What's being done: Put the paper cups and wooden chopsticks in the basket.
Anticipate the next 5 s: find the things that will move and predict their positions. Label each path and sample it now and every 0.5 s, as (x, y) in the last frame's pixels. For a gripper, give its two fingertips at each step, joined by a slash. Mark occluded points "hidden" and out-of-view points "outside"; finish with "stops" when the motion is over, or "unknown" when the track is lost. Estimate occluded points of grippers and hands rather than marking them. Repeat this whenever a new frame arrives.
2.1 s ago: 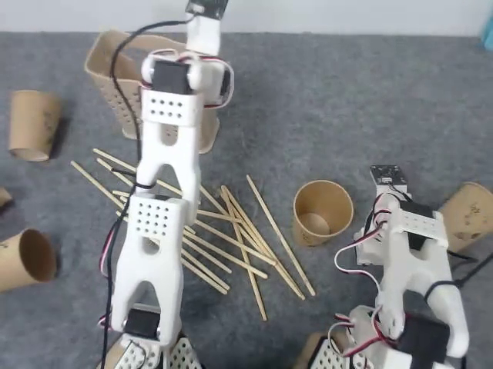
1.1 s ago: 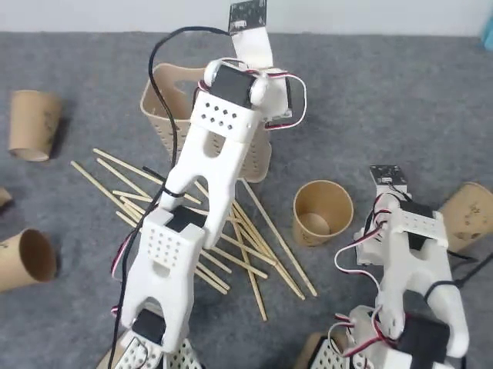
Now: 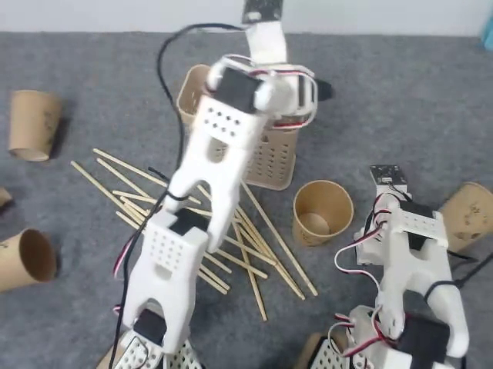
brown paper cup: (322, 213) (322, 213) (322, 213) (322, 213) (322, 213) (322, 213) (329, 170) (341, 103) (305, 82) (273, 100) (270, 108)
left gripper: (277, 106)/(331, 91) (189, 65)/(263, 40) (69, 135)/(123, 104) (97, 202)/(139, 178) (109, 229)/(146, 209) (110, 231)/(148, 211) (110, 231)/(148, 210) stops
right gripper: (382, 234)/(375, 234) (382, 234)/(375, 234) (382, 234)/(375, 234) (397, 207)/(389, 206) (384, 200)/(371, 199) (351, 208)/(331, 208) (358, 164)/(348, 164) (374, 108)/(367, 107) (338, 89)/(331, 89) (305, 101)/(297, 102) (349, 90)/(331, 91)

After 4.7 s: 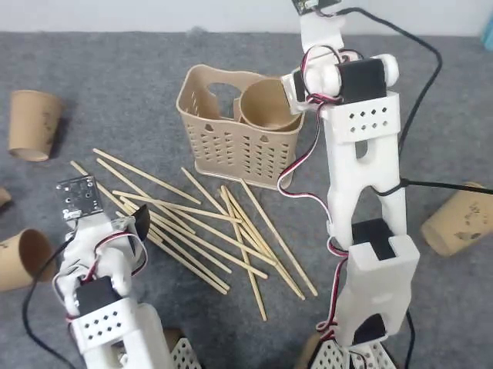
brown paper cup: (464, 218) (464, 218) (464, 218) (460, 221) (439, 235) (418, 253) (404, 274) (403, 274) (395, 271) (390, 262) (384, 212)
left gripper: (110, 229)/(146, 206) (110, 229)/(146, 206) (110, 229)/(146, 206) (110, 230)/(142, 210) (107, 234)/(118, 229) (106, 235)/(113, 233) stops
right gripper: (303, 106)/(294, 107) (389, 96)/(369, 96) (491, 142)/(476, 137) outside (488, 224)/(474, 209) (450, 237)/(433, 232) (414, 253)/(395, 259) (422, 265)/(408, 269) (421, 272)/(413, 273) (419, 262)/(412, 262) (415, 218)/(408, 217)

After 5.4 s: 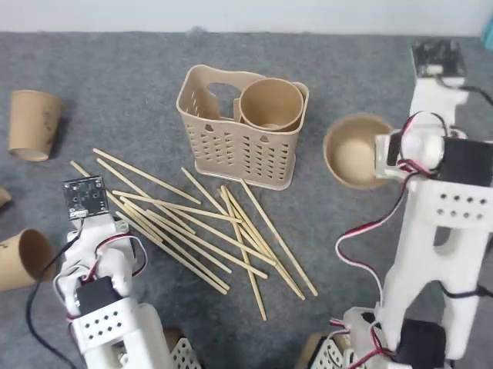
brown paper cup: (360, 151) (319, 87) (293, 76) (278, 91) (281, 86) (273, 96) (272, 98) (270, 99) stops
right gripper: (393, 158)/(386, 158) (354, 99)/(347, 98) (327, 84)/(320, 85) (311, 93)/(304, 94) (313, 90)/(307, 91) (306, 98)/(299, 99) (298, 116)/(289, 120) (291, 135)/(279, 141) (289, 126)/(278, 131) (291, 100)/(282, 101) (290, 102)/(281, 102)

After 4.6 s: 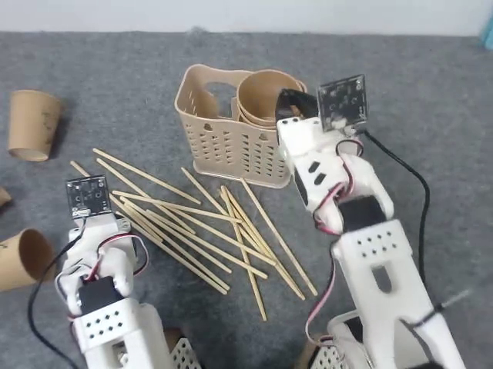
left gripper: (108, 234)/(115, 233) (108, 234)/(115, 233) (108, 234)/(115, 233) (83, 241)/(91, 239) (59, 247)/(66, 244) (35, 254)/(42, 250) outside outside outside outside outside
right gripper: (291, 95)/(283, 95) (290, 104)/(281, 104) (324, 156)/(313, 156) (334, 187)/(324, 187) (344, 217)/(335, 218) (354, 248)/(347, 248) stops

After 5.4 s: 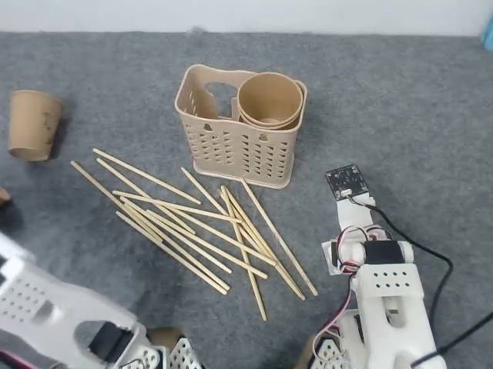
brown paper cup: hidden hidden (130, 76) (234, 48) (249, 56) (256, 71) (265, 84) (270, 97) stops
left gripper: outside outside (129, 93)/(137, 92) (226, 70)/(233, 72) (246, 77)/(253, 79) (251, 88)/(259, 92) (205, 85)/(234, 80) (114, 85)/(167, 67) (20, 126)/(57, 114) outside outside

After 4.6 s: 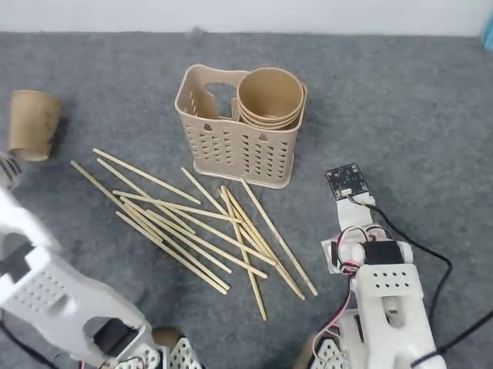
left gripper: outside outside outside outside outside outside outside outside outside (104, 73)/(112, 72) (152, 77)/(159, 77)

